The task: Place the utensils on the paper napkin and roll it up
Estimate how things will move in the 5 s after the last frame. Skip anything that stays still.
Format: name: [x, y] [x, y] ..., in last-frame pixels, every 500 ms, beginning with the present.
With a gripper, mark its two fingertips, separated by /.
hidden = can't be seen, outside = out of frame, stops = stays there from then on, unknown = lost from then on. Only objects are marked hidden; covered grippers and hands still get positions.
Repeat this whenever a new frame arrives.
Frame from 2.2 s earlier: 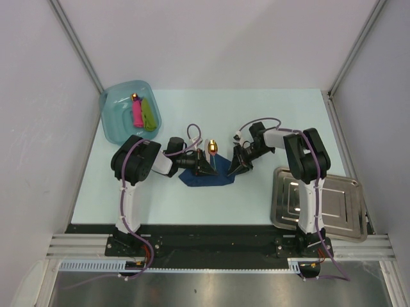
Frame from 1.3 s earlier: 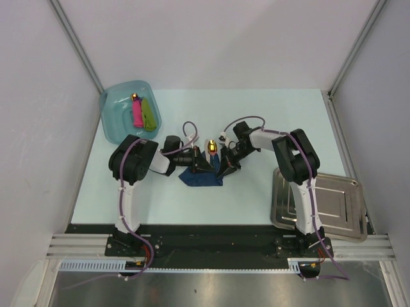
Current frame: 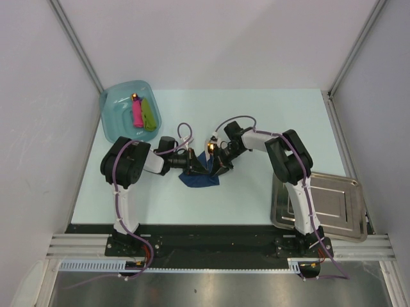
robot's left gripper: [209, 172]/[209, 172] [196, 165]/[198, 164] [192, 164]/[195, 161] [199, 160]/[201, 158] [207, 164]/[209, 163] [203, 168]/[203, 167] [199, 163]/[200, 163] [203, 164]/[206, 162] [205, 169]/[207, 168] [202, 172]/[202, 172] [201, 173]/[201, 173]
robot's right gripper: [210, 178]/[210, 178] [206, 177]/[210, 178] [201, 174]/[209, 178] [200, 175]/[208, 178] [200, 175]/[208, 178] [201, 175]/[209, 178] [200, 175]/[208, 178] [198, 175]/[207, 178] [198, 175]/[207, 178] [200, 175]/[207, 177] [210, 177]/[211, 178]

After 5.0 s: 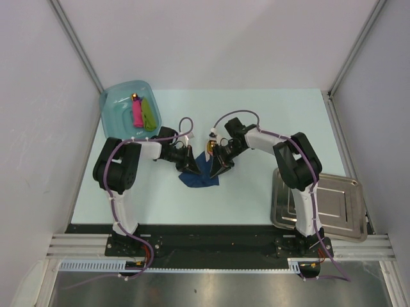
robot's right gripper: [210, 177]/[211, 177] [210, 181]/[211, 181] [208, 181]/[209, 181] [209, 171]/[210, 171] [208, 167]/[208, 167] [207, 170]/[207, 170] [206, 171]/[206, 171] [206, 170]/[206, 170] [204, 170]/[207, 169] [210, 166]/[211, 166] [208, 166]/[208, 166]

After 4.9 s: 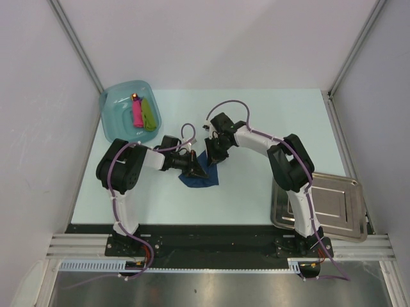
robot's left gripper: [207, 177]/[207, 177] [207, 177]/[207, 177] [208, 175]/[209, 175] [209, 179]/[209, 179] [209, 179]/[209, 179] [198, 173]/[204, 171] [180, 180]/[188, 175] [198, 173]/[204, 169] [199, 165]/[204, 163] [193, 176]/[195, 175] [204, 171]/[205, 171]

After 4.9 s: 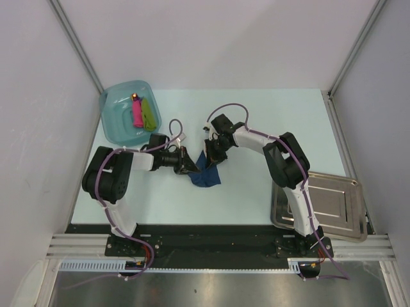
robot's left gripper: [201, 172]/[201, 172] [208, 171]/[208, 171] [200, 165]/[200, 165] [193, 169]/[197, 166] [189, 168]/[191, 166] [188, 175]/[190, 174] [200, 169]/[200, 169] [209, 174]/[209, 174] stops
robot's right gripper: [207, 169]/[207, 169] [207, 169]/[207, 169] [206, 168]/[206, 168] [203, 167]/[203, 167] [203, 167]/[203, 167] [203, 167]/[203, 167] [203, 167]/[203, 167] [204, 167]/[204, 167] [206, 162]/[206, 162] [208, 156]/[208, 156] [209, 159]/[209, 159]

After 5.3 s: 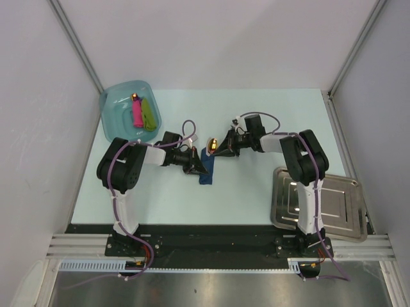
robot's right gripper: [213, 154]/[214, 155] [212, 157]/[212, 157] [208, 163]/[208, 163] [214, 156]/[214, 156] [212, 159]/[212, 159] stops

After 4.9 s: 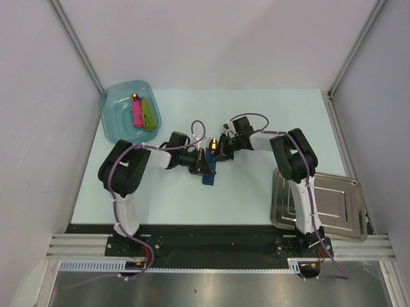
robot's left gripper: [215, 175]/[215, 175] [216, 176]/[216, 176] [215, 176]/[218, 175] [215, 176]/[219, 174] [215, 176]/[219, 173] [214, 173]/[219, 171] [210, 167]/[213, 166] [211, 176]/[212, 175] [211, 180]/[211, 180] stops
robot's right gripper: [210, 161]/[210, 161] [210, 161]/[210, 161] [213, 158]/[215, 160] [216, 156]/[221, 159] [217, 163]/[219, 164] [218, 164]/[218, 164] [218, 164]/[218, 164] [218, 164]/[218, 164] [218, 164]/[218, 164] [217, 149]/[217, 149] [213, 170]/[214, 170]

